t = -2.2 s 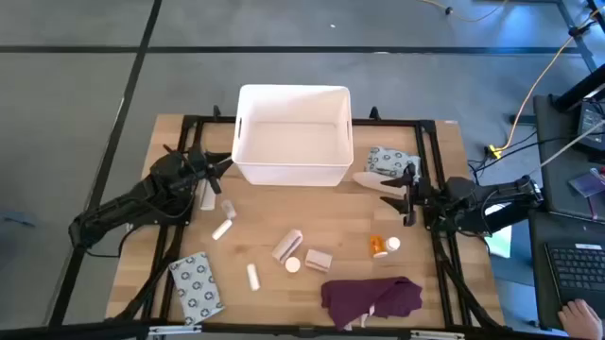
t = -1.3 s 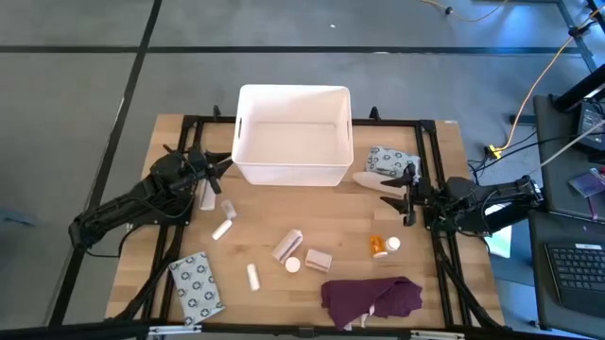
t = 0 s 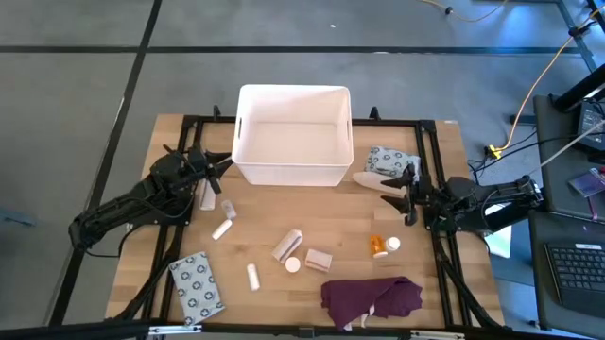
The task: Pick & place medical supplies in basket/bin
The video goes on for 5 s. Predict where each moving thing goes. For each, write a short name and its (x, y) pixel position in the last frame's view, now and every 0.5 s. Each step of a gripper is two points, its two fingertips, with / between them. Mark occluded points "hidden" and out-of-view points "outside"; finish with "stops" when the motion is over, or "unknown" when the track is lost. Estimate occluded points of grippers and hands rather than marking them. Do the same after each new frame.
robot's right gripper: (380, 196)/(381, 183) (381, 167)/(388, 156) (387, 185)/(395, 173) (387, 191)/(392, 182) (385, 192)/(390, 183) (389, 194)/(392, 189) (391, 191)/(391, 191) (390, 187)/(390, 187) (387, 192)/(394, 180) (391, 196)/(398, 184) (393, 202)/(394, 198)

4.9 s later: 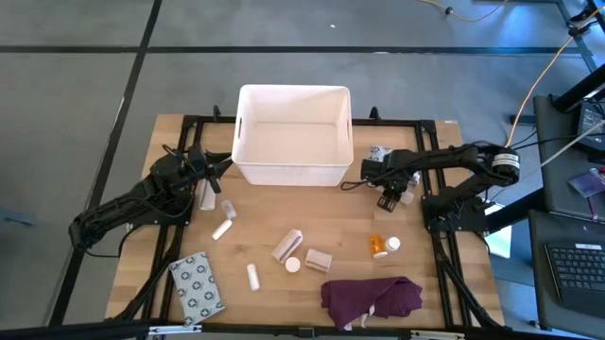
long beige bandage roll: (389, 189) (363, 147) (337, 106) (296, 101) hidden hidden hidden (314, 129) stops
robot's left gripper: (233, 155)/(235, 160) (233, 155)/(235, 160) (233, 155)/(235, 160) (233, 155)/(235, 160) (233, 155)/(235, 160) (233, 155)/(235, 160) (233, 155)/(235, 160) (233, 153)/(235, 159) (206, 142)/(203, 153) (217, 136)/(221, 146) (197, 166)/(206, 170)
robot's right gripper: (394, 197)/(396, 192) (390, 212)/(391, 208) (329, 123)/(330, 118) (298, 115)/(301, 110) (319, 127)/(320, 122) (320, 131)/(321, 123) (318, 130)/(321, 115) (300, 135)/(307, 119) (307, 184)/(307, 164) (331, 178)/(332, 159) (337, 180)/(338, 160)

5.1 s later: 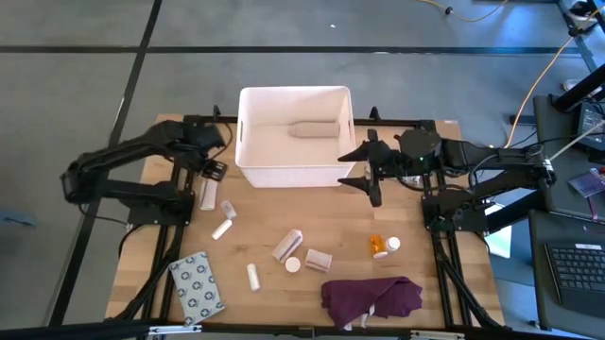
short wrapped bandage roll: (208, 194) (208, 194) (208, 194) (207, 195) (205, 191) (202, 171) (247, 148) (292, 125) (318, 119) (315, 136) (314, 145)
robot's left gripper: (202, 171)/(211, 174) (202, 187)/(211, 189) (205, 187)/(214, 190) (204, 191)/(212, 193) (201, 189)/(202, 190) (206, 161)/(206, 161) (243, 108)/(244, 109) (305, 95)/(305, 96) (321, 127)/(321, 127) (320, 141)/(320, 142) (320, 125)/(323, 134)
robot's right gripper: (337, 180)/(338, 160) (337, 180)/(338, 161) (338, 180)/(338, 161) (338, 181)/(338, 161) (338, 181)/(338, 161) (336, 179)/(337, 159) (326, 170)/(329, 151) (331, 181)/(335, 165) (334, 190)/(339, 174) (336, 191)/(341, 175) (341, 193)/(347, 178)

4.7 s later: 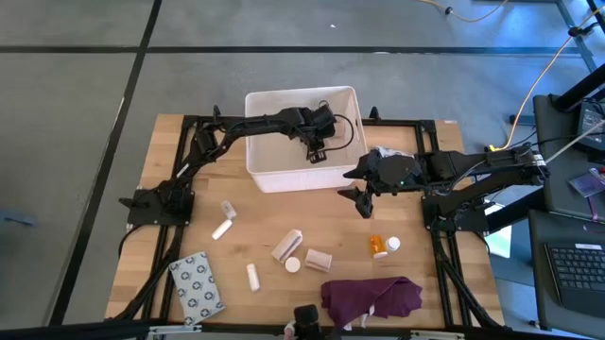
robot's left gripper: (319, 139)/(320, 144) (323, 115)/(326, 124) (321, 102)/(324, 111) (284, 91)/(287, 101) (274, 110)/(277, 119) (252, 102)/(256, 112) (257, 117)/(260, 126) (284, 166)/(284, 175) (301, 199)/(301, 200) (299, 180)/(299, 180) (295, 168)/(295, 169)
robot's right gripper: (338, 192)/(344, 177) (342, 194)/(348, 178) (349, 200)/(355, 185) (381, 181)/(392, 167) (383, 174)/(386, 158) (377, 171)/(380, 156) (385, 171)/(389, 156) (374, 168)/(380, 155) (380, 160)/(388, 147) (394, 161)/(403, 148) (393, 171)/(400, 157)

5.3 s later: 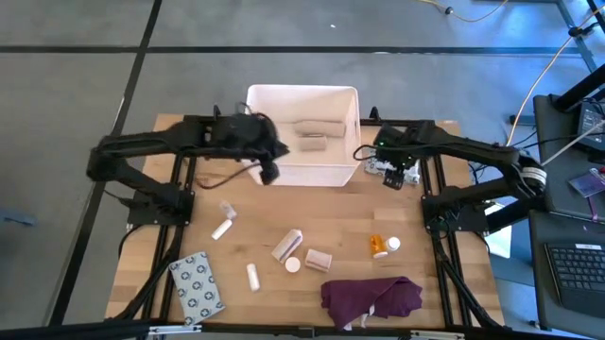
patterned gauze packet: (392, 164) (392, 164) (392, 164) (392, 162) (392, 158) (397, 116) (374, 95) (333, 104) (291, 112) (295, 131) (296, 140)
robot's left gripper: (287, 147)/(288, 150) (265, 133)/(267, 137) (268, 134)/(270, 139) (268, 135)/(269, 139) (267, 135)/(269, 139) (267, 136)/(269, 139) (266, 135)/(268, 138) (246, 133)/(248, 136) (238, 133)/(239, 136) stops
robot's right gripper: (390, 175)/(396, 161) (385, 171)/(392, 159) (387, 175)/(391, 166) (389, 171)/(389, 170) (390, 157)/(390, 157) (408, 111)/(408, 111) (377, 63)/(377, 63) (313, 86)/(313, 86) (295, 110)/(295, 110) (294, 119)/(294, 119) (286, 142)/(286, 142)

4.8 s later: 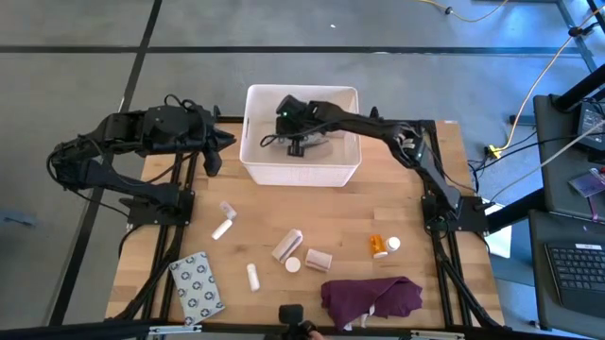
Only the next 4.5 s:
robot's left gripper: (235, 137)/(236, 140) (234, 137)/(236, 140) (234, 136)/(236, 141) (232, 162)/(232, 169) (235, 192)/(231, 202) (230, 204)/(225, 211) (232, 207)/(226, 215) (229, 206)/(224, 213) (230, 206)/(225, 213) (239, 204)/(235, 211)
robot's right gripper: (289, 134)/(289, 134) (285, 142)/(285, 139) (283, 139)/(286, 126) (322, 169)/(323, 154) (344, 163)/(350, 148) (345, 167)/(351, 152) stops

